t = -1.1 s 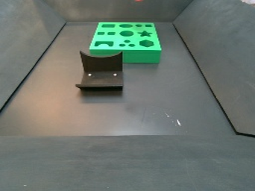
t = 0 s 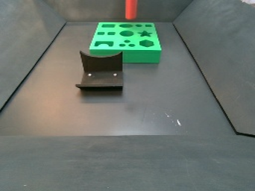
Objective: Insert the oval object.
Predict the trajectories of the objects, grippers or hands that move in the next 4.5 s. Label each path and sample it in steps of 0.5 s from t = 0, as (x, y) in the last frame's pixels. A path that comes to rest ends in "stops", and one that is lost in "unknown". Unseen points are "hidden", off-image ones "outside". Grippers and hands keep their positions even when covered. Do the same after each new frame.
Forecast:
red oval peg: (131, 6) (131, 9) (126, 10) (126, 10) (126, 11) (126, 11) (126, 12) (127, 14) (128, 15) (129, 17)

